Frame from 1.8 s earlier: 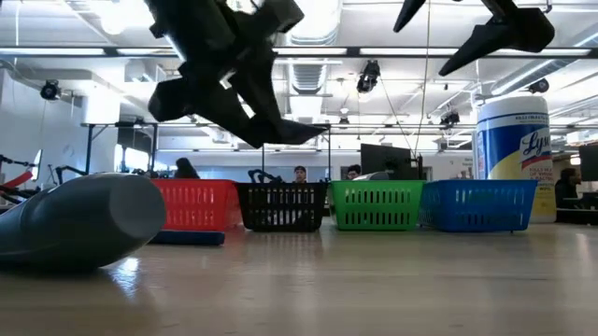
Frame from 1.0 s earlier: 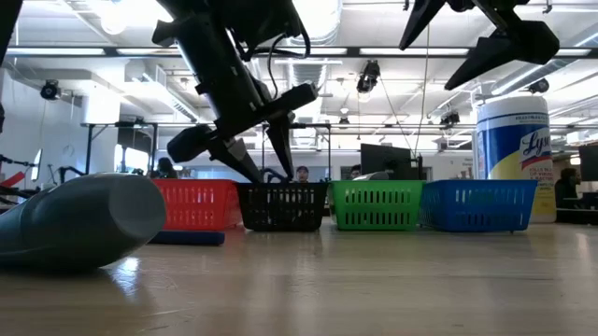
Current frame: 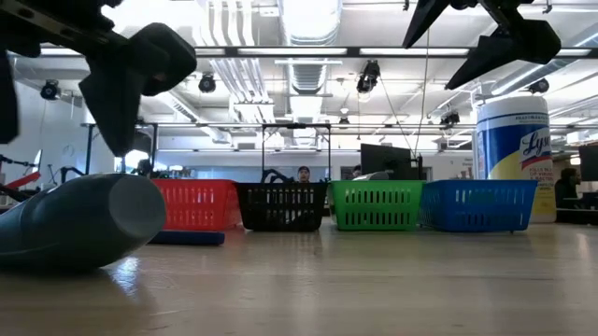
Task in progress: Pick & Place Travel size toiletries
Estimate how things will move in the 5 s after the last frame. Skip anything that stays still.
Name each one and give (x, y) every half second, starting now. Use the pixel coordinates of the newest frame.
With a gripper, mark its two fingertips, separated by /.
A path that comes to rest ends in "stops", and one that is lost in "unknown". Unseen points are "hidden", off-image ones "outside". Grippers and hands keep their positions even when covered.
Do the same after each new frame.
gray bottle with rounded cap: (77, 224) (75, 225) (73, 225) hidden hidden hidden hidden hidden hidden hidden (384, 159)
robot's left gripper: (143, 123)/(57, 98) (155, 174)/(49, 163) (134, 207)/(58, 205) (284, 5)/outside outside outside outside outside outside outside (214, 65)/(217, 23)
robot's right gripper: (406, 49)/(448, 87) (404, 48)/(446, 86) (405, 48)/(447, 87) (413, 21)/(452, 71) outside outside outside outside outside outside/(362, 5) (362, 130)/(384, 144)

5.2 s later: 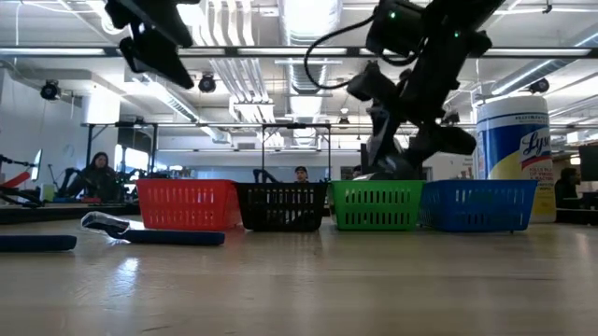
gray bottle with rounded cap: (384, 159) (361, 166) (350, 178) stops
robot's left gripper: (193, 77)/(195, 37) (188, 89)/(189, 51) (168, 100)/(152, 59) outside outside outside outside (190, 137)/(192, 134) (199, 151)/(216, 132) (49, 137)/outside (25, 231)/outside
robot's right gripper: (372, 164)/(395, 177) (350, 152)/(379, 170) (342, 140)/(376, 163) (357, 131)/(394, 158) (357, 134)/(397, 161) (361, 138)/(396, 161) (364, 139)/(394, 159) (363, 132)/(390, 151) (364, 130)/(396, 152) (370, 133)/(406, 156) (371, 134)/(407, 157)

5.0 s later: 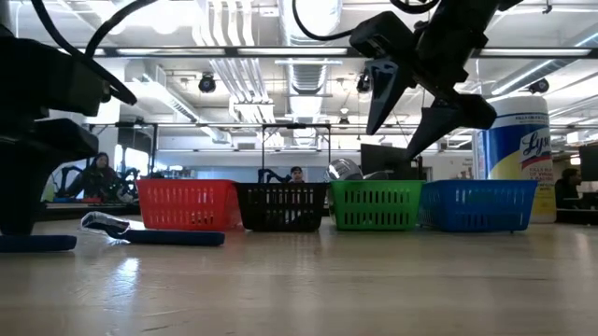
blue razor with clear cap: (152, 231) (152, 231) (152, 231) (152, 231) (141, 228) (129, 225) (118, 222) (130, 187) (126, 215) (120, 216) (119, 216)
blue-handled razor: (19, 243) (7, 192) (193, 145) hidden hidden hidden hidden hidden hidden hidden hidden
robot's left gripper: (25, 231)/outside (3, 175)/outside (202, 135)/(206, 130) (201, 112)/(207, 86) (175, 159)/(136, 147) (184, 204)/(158, 205) (147, 202)/(145, 201) (220, 137)/(221, 137) (240, 77)/(246, 68) (116, 146)/(136, 147) (114, 195)/(140, 197)
robot's right gripper: (371, 134)/(407, 157) (377, 131)/(407, 151) (376, 125)/(407, 146) (374, 124)/(409, 147) (379, 130)/(413, 151) (384, 132)/(415, 151) (384, 133)/(418, 153) (385, 135)/(423, 155) (396, 120)/(436, 145) (395, 108)/(436, 134) (396, 108)/(435, 132)

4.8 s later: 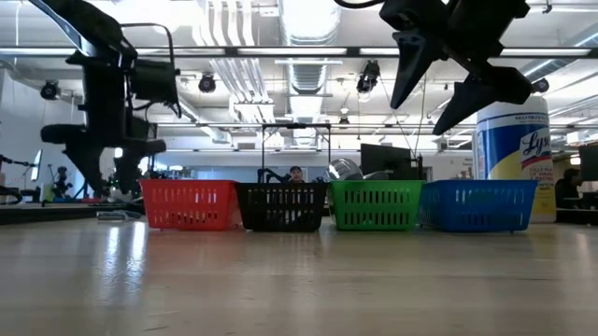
blue razor with clear cap: (120, 216) (118, 216) (155, 160) hidden hidden hidden hidden hidden hidden hidden hidden
blue plastic basket: (477, 205) (477, 205) (477, 205) (477, 205) (477, 205) (477, 205) (477, 205) (477, 205) (484, 205) (496, 205) (496, 205)
robot's left gripper: (103, 183)/(131, 186) (114, 217)/(129, 219) (142, 177)/(144, 177) (202, 153)/(205, 151) (205, 155)/(231, 141) outside (192, 19)/outside (153, 69)/(137, 42) (133, 78)/(111, 44) (111, 60)/(76, 20) (112, 60)/(78, 22)
robot's right gripper: (395, 108)/(435, 133) (395, 108)/(436, 133) (394, 107)/(436, 133) (396, 109)/(431, 130) (406, 106)/(437, 127) outside outside (431, 34)/(414, 80) (461, 142)/(454, 180) (473, 114)/(463, 154) (485, 38)/(461, 92)

